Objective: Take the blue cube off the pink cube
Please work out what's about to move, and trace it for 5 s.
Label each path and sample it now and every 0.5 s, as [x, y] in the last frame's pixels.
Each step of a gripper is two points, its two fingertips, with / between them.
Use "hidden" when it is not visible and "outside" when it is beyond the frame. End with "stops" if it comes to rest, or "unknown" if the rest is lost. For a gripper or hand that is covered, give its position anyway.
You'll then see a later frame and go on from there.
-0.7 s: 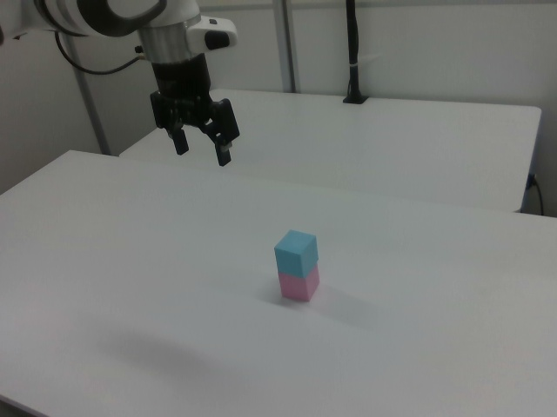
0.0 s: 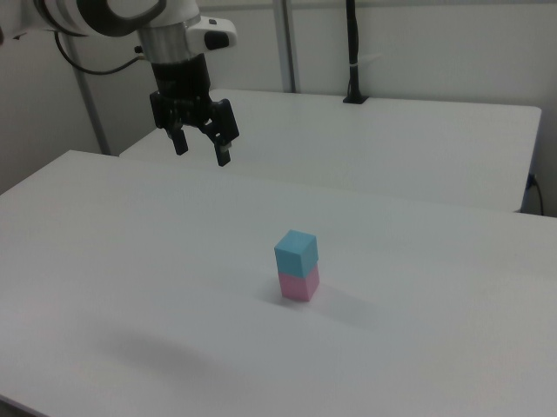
blue cube: [297, 254] [297, 254] [297, 254] [297, 254] [297, 254] [297, 254] [295, 253] [290, 252] [291, 257] [298, 271] [305, 284]
gripper: [223, 163]/[184, 153] [223, 163]/[184, 153] [223, 164]/[184, 154] [235, 176]/[191, 168] [272, 195]/[229, 190] [304, 222]/[264, 215] [313, 241]/[274, 234] [307, 246]/[271, 239] [298, 251]/[276, 246] [315, 250]/[293, 245] [319, 282]/[294, 275]

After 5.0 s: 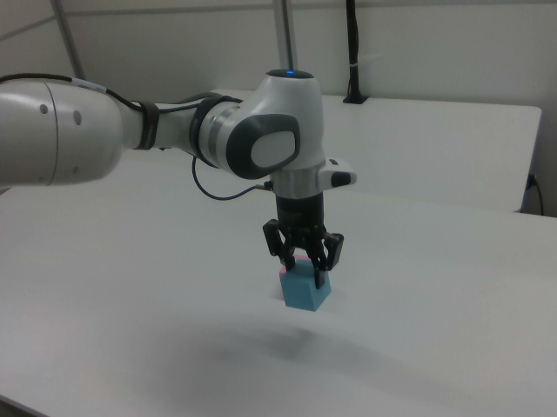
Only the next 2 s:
blue cube: [305, 286] [313, 323] [320, 355] [322, 355] [325, 355]
gripper: [318, 284]/[293, 277] [330, 329]/[302, 321] [336, 353]/[307, 345] [349, 345]/[302, 331] [298, 257]/[258, 235]

